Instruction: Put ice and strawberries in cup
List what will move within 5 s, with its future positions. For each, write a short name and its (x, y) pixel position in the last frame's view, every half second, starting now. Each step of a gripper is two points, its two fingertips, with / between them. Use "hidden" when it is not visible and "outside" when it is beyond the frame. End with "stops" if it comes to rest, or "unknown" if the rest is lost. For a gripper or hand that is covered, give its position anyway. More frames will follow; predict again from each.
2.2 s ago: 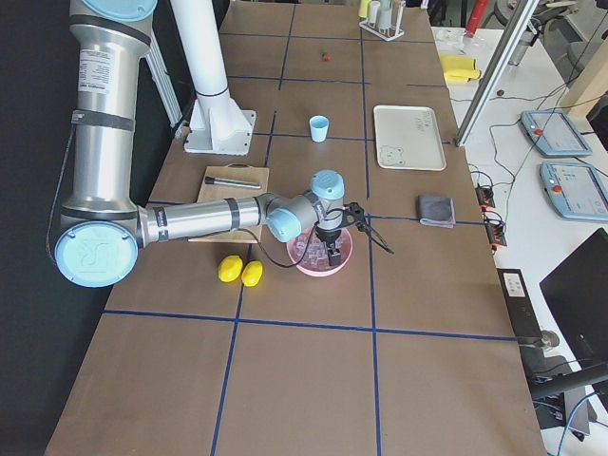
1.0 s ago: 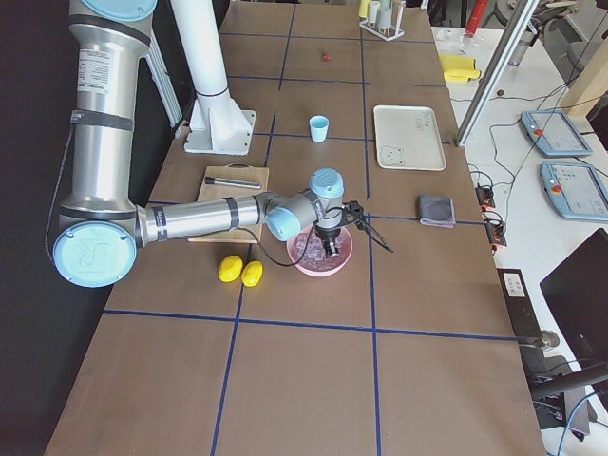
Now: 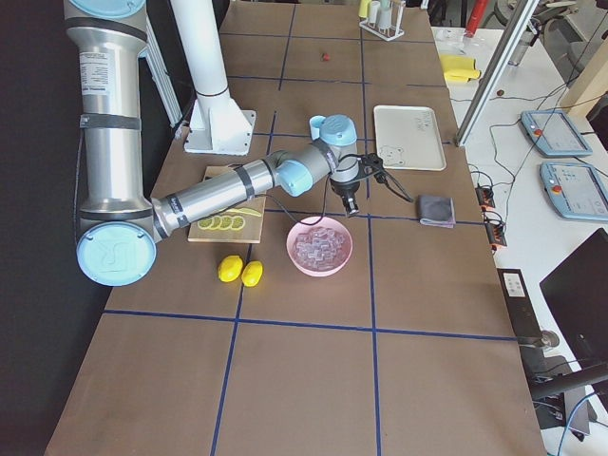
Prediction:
clear ice cube: (352, 214) (344, 170) (336, 129) (331, 126) (325, 123) (320, 121) hidden hidden hidden hidden hidden
robot's right gripper: (348, 209)/(351, 216) (352, 161)/(354, 168) (335, 124)/(336, 129) (324, 113)/(324, 117) (321, 116)/(322, 120) (321, 117)/(321, 122) (320, 110)/(321, 124) (327, 108)/(327, 123) (349, 125)/(353, 142) (359, 168)/(370, 188) (345, 225)/(359, 250)

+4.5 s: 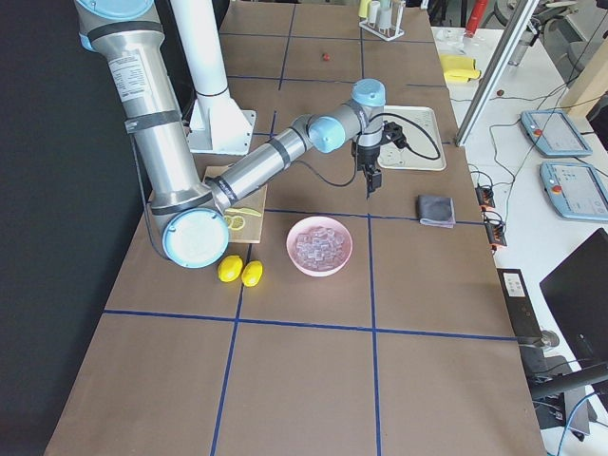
robot's left gripper: outside/(325, 4) outside/(325, 4) outside/(327, 3) outside/(335, 1) outside/(338, 4) (345, 17)/(340, 26) (341, 34)/(339, 44) (331, 47)/(329, 56) (327, 49)/(325, 59) stops
robot's right gripper: (359, 172)/(371, 191) (343, 229)/(357, 255) (313, 273)/(320, 304) (310, 278)/(315, 311) stops

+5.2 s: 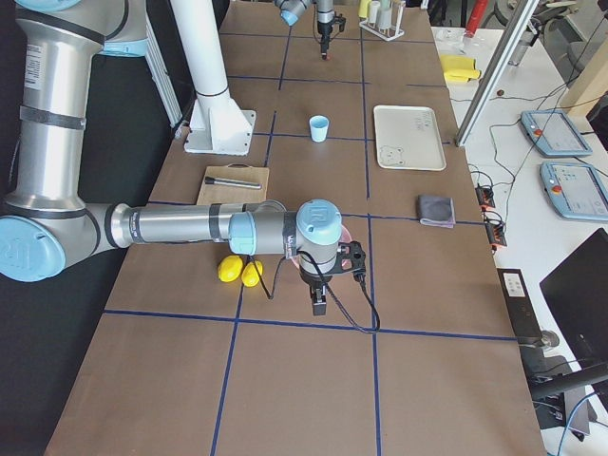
red strawberry: (326, 57) (326, 57) (326, 57) (325, 54) (323, 51) (322, 41) (323, 31) (325, 30) (312, 57) (312, 72) (313, 85)
robot's left gripper: (325, 51)/(323, 61) (325, 51)/(323, 61) (325, 52)/(323, 61) (324, 57)/(323, 60) (323, 55)/(322, 58) (321, 42)/(321, 44) (320, 31)/(319, 33) (324, 32)/(323, 36) (309, 59)/(308, 62) (309, 77)/(308, 81) (315, 90)/(315, 95)

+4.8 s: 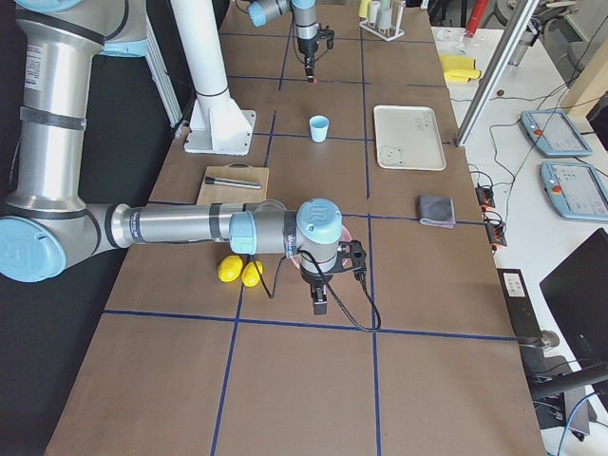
red strawberry: (313, 81) (314, 92) (316, 104) (318, 116) hidden hidden hidden hidden hidden hidden hidden
robot's left gripper: (312, 86)/(312, 90) (316, 98)/(316, 102) (315, 107)/(315, 112) (316, 114)/(316, 119) (316, 110)/(316, 121) (316, 107)/(316, 121) (320, 87)/(317, 101) (339, 49)/(334, 61) (348, 18)/(342, 29) (342, 1)/(337, 10) outside/(331, 0)

